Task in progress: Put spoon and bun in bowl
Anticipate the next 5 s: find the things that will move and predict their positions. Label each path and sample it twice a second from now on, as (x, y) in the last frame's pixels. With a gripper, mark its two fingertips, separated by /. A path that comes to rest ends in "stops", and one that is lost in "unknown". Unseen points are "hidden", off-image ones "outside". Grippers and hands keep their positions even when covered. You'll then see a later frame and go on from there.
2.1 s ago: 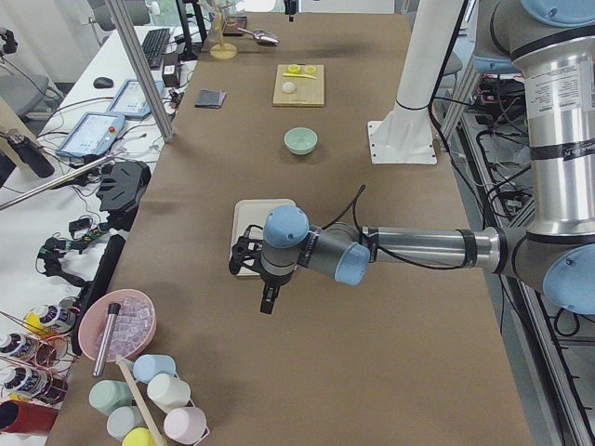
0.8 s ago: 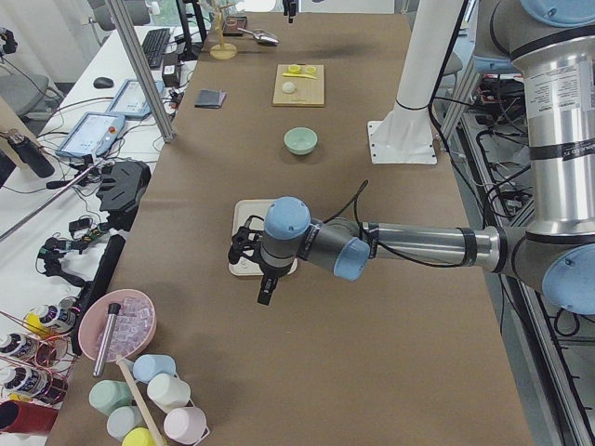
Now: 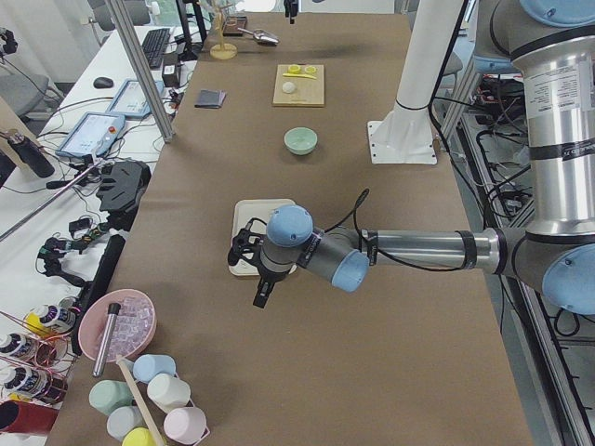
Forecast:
white spoon: hidden hidden hidden hidden (261, 238) (261, 238) (260, 222) (258, 189) (269, 160) (287, 139) (288, 141)
robot's left gripper: (260, 301)/(272, 271) (263, 301)/(274, 272) (261, 298)/(272, 268) (253, 265)/(259, 239) (252, 245)/(258, 226) (256, 244)/(262, 230) (260, 238)/(262, 233) (257, 205)/(257, 204) (276, 154)/(277, 153) (292, 139)/(293, 137) (292, 142)/(294, 125)
robot's right gripper: (293, 25)/(289, 18) (293, 25)/(288, 19) (294, 25)/(289, 21) (291, 32)/(286, 27) (290, 39)/(284, 33) (290, 39)/(285, 34) (290, 39)/(284, 34) (289, 40)/(283, 35) (287, 53)/(282, 48) (290, 71)/(285, 64) (293, 87)/(288, 79)

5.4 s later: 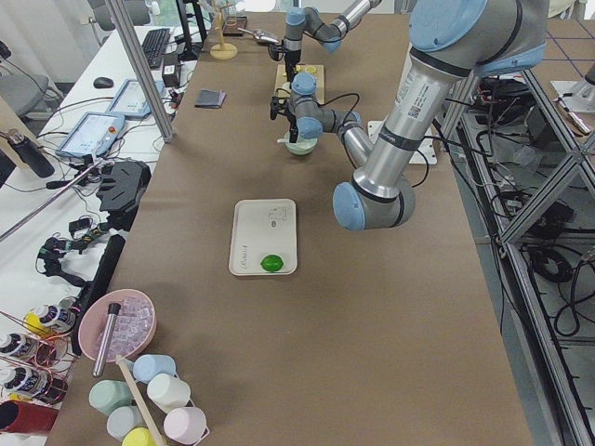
round white bun: (289, 87) hidden (301, 125) (307, 136) (307, 142) stops
robot's left gripper: (291, 142)/(293, 124) (278, 145)/(280, 125) (265, 178)/(271, 155) (261, 192)/(270, 168) (261, 196)/(269, 172) (257, 240)/(267, 215) (256, 292)/(269, 264) (265, 308)/(276, 279) (266, 309)/(276, 279) (271, 306)/(282, 275) (272, 304)/(283, 274)
robot's right gripper: (292, 89)/(289, 84) (287, 87)/(286, 86) (292, 112)/(292, 110) (308, 135)/(308, 132) (296, 119)/(297, 111) (287, 71)/(286, 63) (292, 31)/(288, 23) (297, 21)/(292, 14) stops

